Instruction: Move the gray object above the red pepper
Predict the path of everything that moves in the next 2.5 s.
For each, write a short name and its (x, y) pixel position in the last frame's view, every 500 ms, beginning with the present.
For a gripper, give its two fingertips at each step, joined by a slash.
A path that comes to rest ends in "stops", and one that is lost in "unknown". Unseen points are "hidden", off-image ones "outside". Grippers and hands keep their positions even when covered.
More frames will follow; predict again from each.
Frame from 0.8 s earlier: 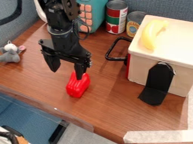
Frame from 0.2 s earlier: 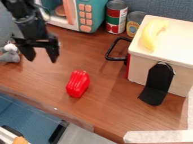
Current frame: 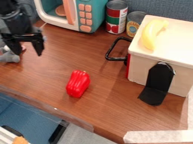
gray plush mouse: (11, 54) (11, 54) (12, 53) (20, 55) (44, 43) (75, 45)
black robot gripper: (18, 55)/(40, 56) (3, 49)/(16, 50) (1, 52)/(20, 52) (12, 56)/(28, 58) (36, 44)/(53, 45) (67, 45)/(84, 47)

